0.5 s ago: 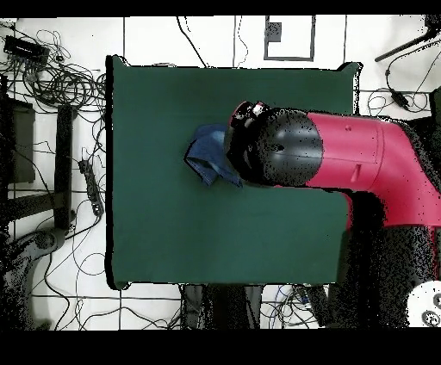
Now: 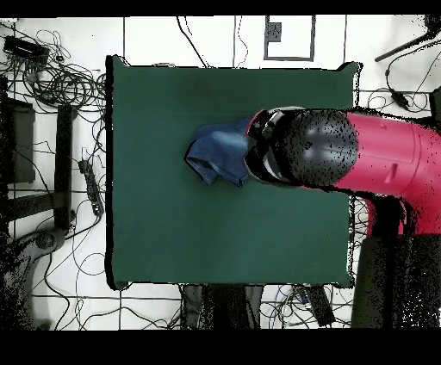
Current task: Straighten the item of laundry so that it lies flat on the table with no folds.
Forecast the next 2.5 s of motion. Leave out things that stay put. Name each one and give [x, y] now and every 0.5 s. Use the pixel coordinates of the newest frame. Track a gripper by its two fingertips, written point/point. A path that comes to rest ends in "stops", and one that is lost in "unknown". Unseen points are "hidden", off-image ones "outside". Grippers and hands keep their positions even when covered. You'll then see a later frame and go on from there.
gripper: [278, 130]/[294, 143] [279, 132]/[294, 145] [273, 134]/[287, 145] [269, 140]/[283, 151] [264, 143]/[278, 153] [265, 146]/[278, 155]

